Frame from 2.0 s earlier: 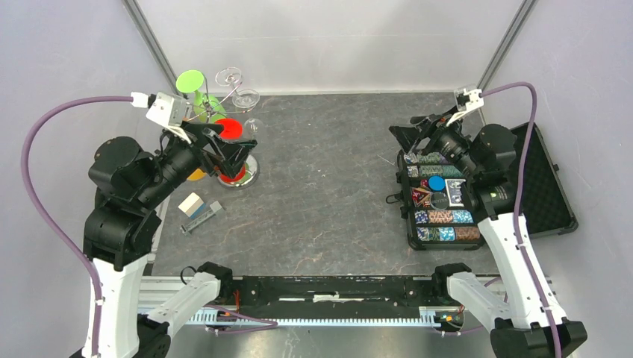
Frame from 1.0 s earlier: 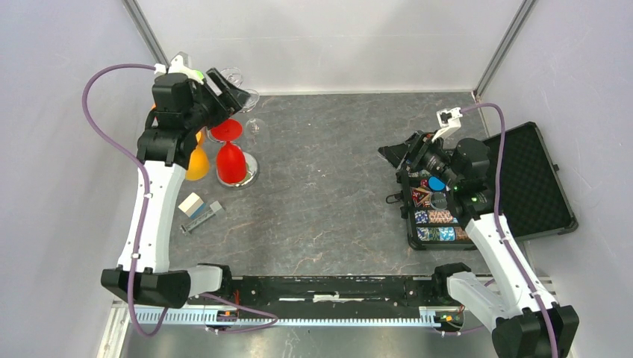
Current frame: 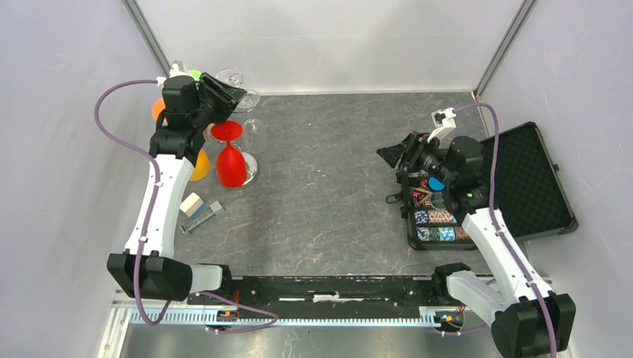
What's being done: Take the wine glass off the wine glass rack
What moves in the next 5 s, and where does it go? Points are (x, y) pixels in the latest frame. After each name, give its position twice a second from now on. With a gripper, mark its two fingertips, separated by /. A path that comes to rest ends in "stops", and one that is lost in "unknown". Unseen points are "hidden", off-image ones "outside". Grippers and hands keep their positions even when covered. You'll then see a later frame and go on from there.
clear wine glass: (252, 121) (252, 121) (254, 119) (252, 118) (242, 118) (240, 114) (247, 108) (260, 111) (288, 116) (318, 136) (325, 147)
robot's left gripper: (238, 102)/(245, 91) (242, 97)/(242, 96) (245, 96)/(245, 96) (244, 95)/(244, 95) (232, 99)/(232, 99) (230, 91)/(230, 91) (235, 83)/(235, 83) (258, 83)/(258, 83) (286, 91)/(286, 91) (315, 120)/(315, 120) (319, 132)/(319, 132)
robot's right gripper: (379, 150)/(394, 149) (380, 151)/(395, 150) (380, 150)/(395, 150) (380, 151)/(395, 151) (380, 153)/(395, 153) (380, 154)/(395, 154) (376, 156)/(392, 156) (371, 159)/(385, 156) (360, 167)/(372, 157) (341, 170)/(352, 151) (332, 163)/(342, 142)

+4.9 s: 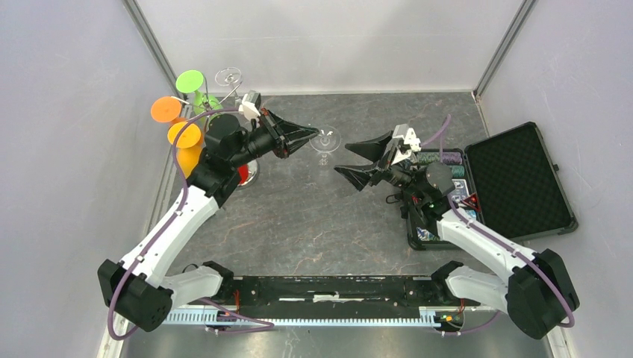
clear wine glass: (324, 146) (326, 151) (326, 153) (344, 154) (348, 151) (349, 149) (352, 147) (351, 147) stops
robot's left gripper: (318, 131)/(318, 131) (320, 137)/(320, 137) (317, 138)/(317, 136) (309, 151)/(313, 134) (314, 165)/(322, 153) (327, 164)/(329, 154) (330, 156)/(330, 152) (330, 155)/(330, 154) (330, 157)/(330, 152) (331, 151)/(331, 151) (328, 147)/(328, 147)
robot's right gripper: (335, 165)/(345, 145) (320, 164)/(324, 149) (318, 154)/(318, 154) (349, 139)/(349, 139) (360, 132)/(360, 132) (357, 131)/(357, 131) (365, 131)/(365, 131) (364, 131)/(364, 131) (363, 133)/(363, 133) (363, 133)/(363, 133) (360, 139)/(358, 140)

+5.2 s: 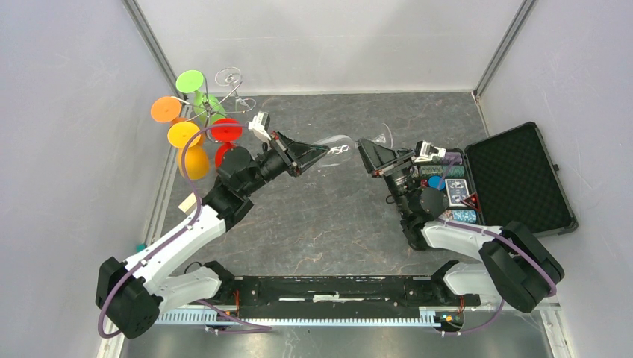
clear wine glass: (345, 147) (339, 145) (341, 144) (358, 145) (356, 146) (361, 145) (365, 145) stops
robot's left gripper: (328, 147)/(328, 147) (327, 144)/(327, 144) (333, 141)/(333, 141) (359, 137)/(359, 137) (362, 145)/(362, 145) (366, 141)/(370, 141) (367, 135)/(382, 137) (359, 113)/(385, 118) (248, 110)/(280, 107) (202, 149)/(228, 137) (214, 141)/(227, 134)
robot's right gripper: (360, 139)/(357, 141) (361, 145)/(355, 149) (363, 164)/(365, 168) (389, 164)/(411, 168) (411, 174)/(437, 178) (415, 177)/(442, 182) (414, 178)/(442, 182) (411, 174)/(438, 178) (393, 179)/(418, 180) (382, 188)/(400, 187) (389, 190)/(403, 190)

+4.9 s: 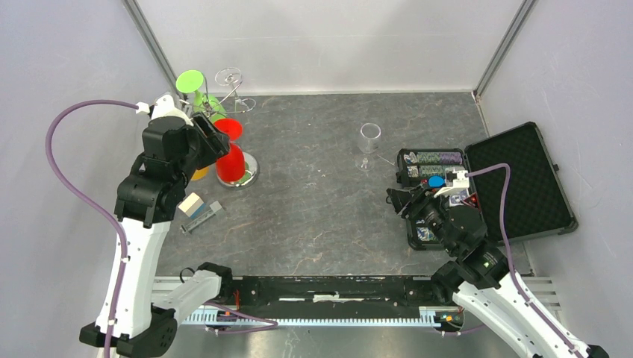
red wine glass: (229, 151) (230, 149) (231, 154) (231, 154) (231, 154) (231, 154) (230, 154) (222, 151) (216, 147) (219, 140) (228, 139)
robot's left gripper: (208, 145)/(227, 136) (218, 136)/(230, 129) (212, 140)/(225, 133) (210, 136)/(221, 130) (199, 133)/(212, 125) (206, 126)/(220, 118) (214, 130)/(226, 122) (218, 132)/(218, 132) (212, 133)/(212, 133) (206, 129)/(206, 129) (222, 118)/(222, 118)
robot's right gripper: (388, 188)/(402, 188) (389, 192)/(402, 192) (390, 195)/(402, 195) (389, 194)/(397, 194) (386, 192)/(392, 192) (383, 193)/(388, 193) stops

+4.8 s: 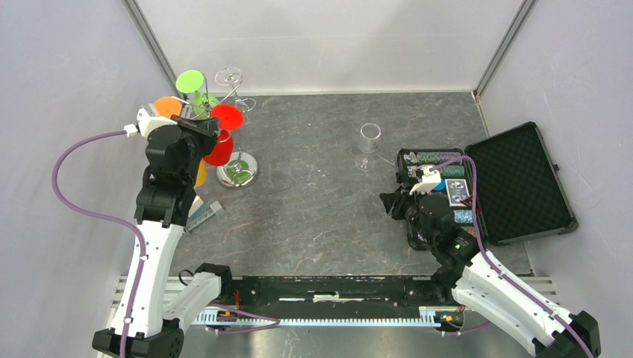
red wine glass: (222, 136) (244, 142) (269, 138) (294, 134) (292, 130) (290, 126) (288, 127) (286, 129) (287, 131) (288, 133) (304, 135)
robot's left gripper: (215, 118)/(215, 118) (238, 125)/(238, 125) (265, 128)/(265, 128) (263, 118)/(263, 118) (252, 116)/(252, 116) (246, 115)/(246, 115) (243, 117)/(243, 117) (243, 121)/(243, 121) (242, 121)/(242, 121) (244, 120)/(242, 119) (258, 135)/(233, 126)
robot's right gripper: (381, 194)/(385, 193) (373, 193)/(388, 192) (353, 186)/(367, 178) (343, 165)/(344, 163) (333, 148)/(324, 144) (336, 149)/(327, 141) (326, 145)/(323, 139) (311, 141)/(303, 139) (304, 140)/(301, 139) (305, 139)/(302, 138) (314, 145)/(314, 145)

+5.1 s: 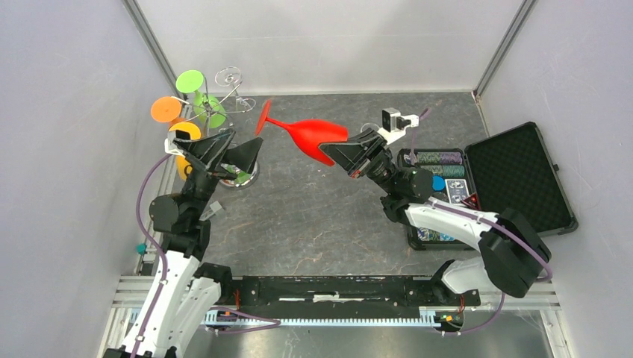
red wine glass: (308, 135) (329, 143) (361, 175) (371, 179) stops
robot's left gripper: (259, 136)/(234, 127) (261, 140)/(256, 131) (245, 143)/(258, 142) (233, 150)/(252, 147) (227, 151)/(248, 144) (188, 149)/(215, 137) (155, 156)/(184, 133) (157, 163)/(186, 140) (163, 159)/(183, 136) (178, 148)/(185, 136) (183, 145)/(187, 137)
robot's right gripper: (319, 144)/(319, 144) (327, 146)/(327, 146) (358, 183)/(358, 183) (372, 190)/(372, 190) (370, 190)/(370, 190) (365, 182)/(374, 173) (368, 157)/(388, 145) (365, 163)/(385, 151) (363, 166)/(383, 154) stops

